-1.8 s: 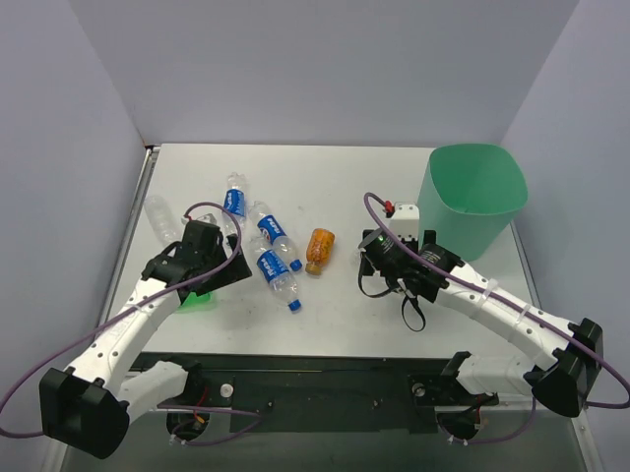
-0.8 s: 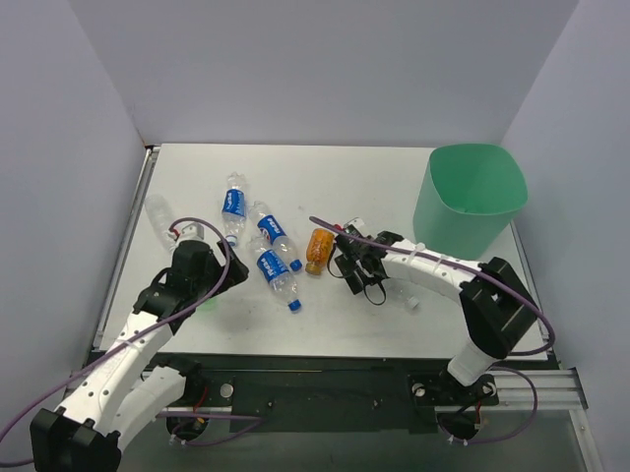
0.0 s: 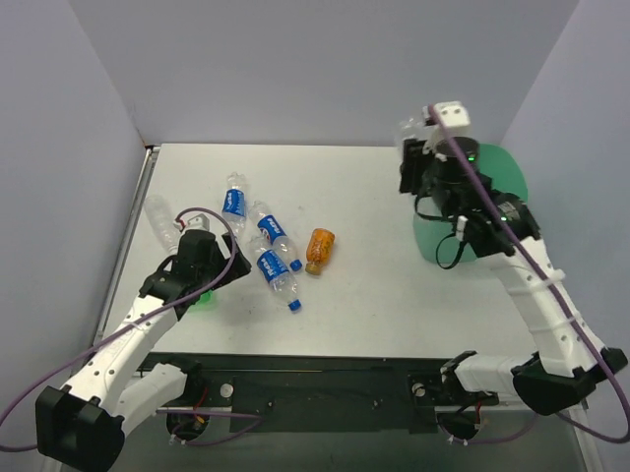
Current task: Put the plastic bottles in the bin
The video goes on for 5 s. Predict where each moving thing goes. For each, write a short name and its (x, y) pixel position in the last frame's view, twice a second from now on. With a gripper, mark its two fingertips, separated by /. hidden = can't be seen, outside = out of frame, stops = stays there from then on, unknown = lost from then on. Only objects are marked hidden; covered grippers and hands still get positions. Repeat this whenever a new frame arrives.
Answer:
small clear bottle: (423, 149) (449, 176) (465, 196) (471, 206) (471, 206) (471, 206) hidden hidden (471, 206) stops
orange bottle: (319, 250) (319, 250) (319, 250) (319, 250) (319, 249) (360, 221) (455, 177) (455, 199) (448, 201) stops
Pepsi bottle with blue cap: (275, 235) (275, 235) (275, 235) (275, 235) (275, 235) (275, 235) (275, 235) (275, 235) (275, 235) (275, 235) (296, 231)
robot's left gripper: (220, 278)/(250, 264) (221, 279)/(250, 266) (214, 272)/(245, 258) (208, 275)/(239, 261) (205, 278)/(238, 265) (203, 279)/(236, 266) (208, 284)/(241, 272) (202, 287)/(235, 275) (185, 281)/(220, 266) stops
robot's right gripper: (403, 167)/(422, 165) (458, 138)/(482, 143) (430, 153)/(467, 160) (329, 243)/(359, 243) (305, 247)/(328, 252) (326, 221)/(340, 223) (472, 155)/(490, 164) (430, 165)/(463, 174) (295, 272)/(322, 261) (272, 235)/(296, 228) (275, 248)/(293, 242)

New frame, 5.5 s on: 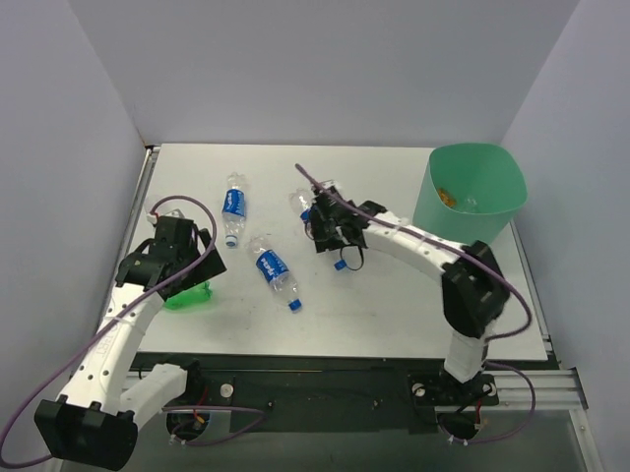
Pepsi bottle with blue cap: (318, 226) (439, 157) (473, 177) (465, 196) stops
blue-label bottle with blue cap: (275, 272) (275, 272) (275, 272) (275, 272) (274, 272) (274, 270) (298, 238) (417, 159) (482, 159) (486, 188) (484, 203)
robot's left gripper: (189, 284)/(222, 268) (196, 280)/(228, 265) (196, 280)/(228, 265) (191, 270)/(224, 254) (177, 270)/(210, 253) (177, 273)/(210, 255) (181, 274)/(214, 256) (183, 277)/(215, 260) (183, 293)/(215, 275) (177, 291)/(209, 274) (172, 302)/(185, 268)
robot's right gripper: (319, 245)/(331, 242) (442, 165)/(457, 169) (463, 160)/(494, 174) (386, 173)/(420, 175) (267, 275)/(291, 264) (260, 276)/(279, 269) (277, 272)/(285, 269) (414, 153)/(425, 155) (493, 145)/(503, 149) (472, 145)/(505, 160) (473, 162)/(505, 180)

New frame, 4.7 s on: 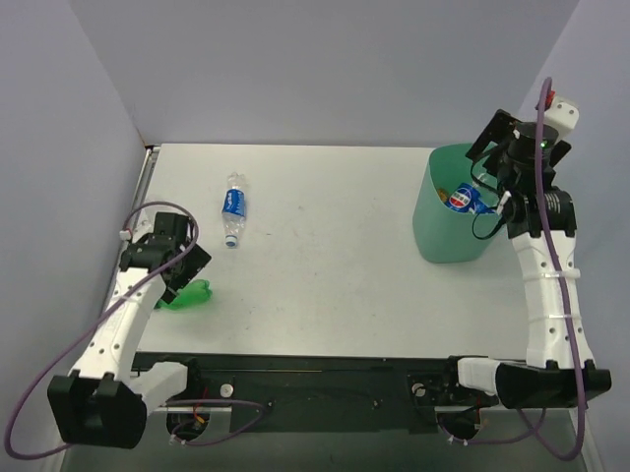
green bottle: (183, 295) (183, 295) (185, 295) (240, 287) (303, 279) (304, 279) (306, 277) (327, 255) (466, 140) (459, 185) (454, 197)
robot's left gripper: (177, 293)/(202, 266) (171, 312)/(179, 278) (184, 308)/(188, 285) (235, 275)/(251, 260) (293, 281)/(316, 278) (264, 242)/(295, 233) (199, 255)/(228, 237) (201, 268)/(230, 250) (211, 271)/(238, 254) (197, 246)/(226, 231) (205, 208)/(234, 198)
robot's right gripper: (482, 141)/(516, 158) (464, 176)/(495, 192) (457, 188)/(488, 204) (429, 190)/(460, 201) (382, 234)/(412, 236) (345, 258)/(375, 257) (292, 279)/(321, 274) (316, 258)/(327, 256) (456, 135)/(470, 142) (460, 158)/(486, 174) (476, 171)/(505, 188)

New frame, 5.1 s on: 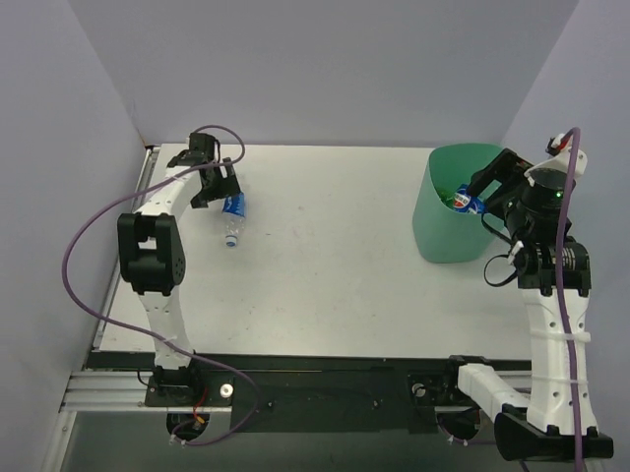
blue-label bottle with white cap: (234, 208) (248, 208) (315, 239) (349, 244) (363, 240) (366, 240) (387, 218) (449, 162) (478, 163) (472, 183) (472, 183)
robot's left gripper: (207, 205)/(236, 196) (242, 209)/(252, 207) (314, 237)/(324, 236) (352, 249)/(360, 247) (371, 240)/(376, 238) (374, 245)/(379, 242) (361, 239)/(378, 237) (245, 205)/(268, 195) (196, 235)/(219, 215) (166, 243)/(193, 221) (150, 235)/(176, 216)
robot's right gripper: (475, 174)/(505, 191) (468, 191)/(497, 206) (425, 221)/(453, 230) (404, 234)/(427, 246) (386, 212)/(404, 228) (363, 209)/(379, 223) (374, 194)/(384, 199) (474, 111)/(486, 120) (508, 119)/(520, 129) (496, 135)/(524, 156) (486, 158)/(515, 179)

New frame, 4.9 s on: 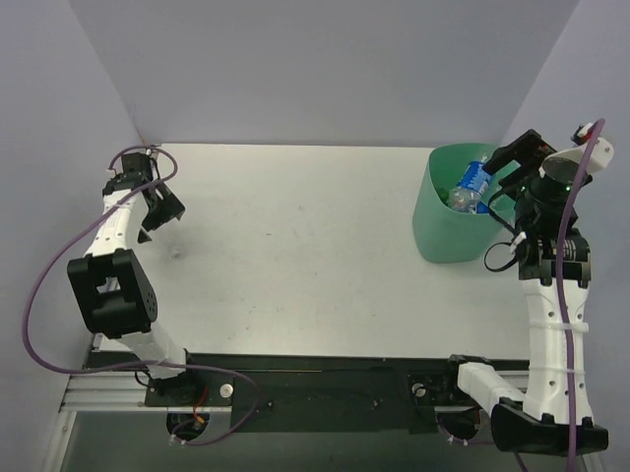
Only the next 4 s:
large clear unlabelled bottle: (163, 224) (169, 224) (261, 206) (323, 212) (339, 213) (350, 209) (448, 160) (469, 162) (459, 165)
robot's left gripper: (150, 239)/(177, 219) (167, 239)/(181, 230) (255, 216)/(273, 213) (322, 230)/(337, 229) (325, 237)/(339, 235) (327, 239)/(345, 238) (309, 238)/(332, 239) (295, 242)/(318, 241) (262, 234)/(288, 229)
robot's right gripper: (496, 150)/(525, 172) (460, 177)/(487, 194) (391, 189)/(419, 197) (341, 183)/(365, 194) (327, 190)/(344, 199) (331, 192)/(339, 196) (455, 119)/(468, 127) (494, 116)/(509, 125) (487, 134)/(524, 156)

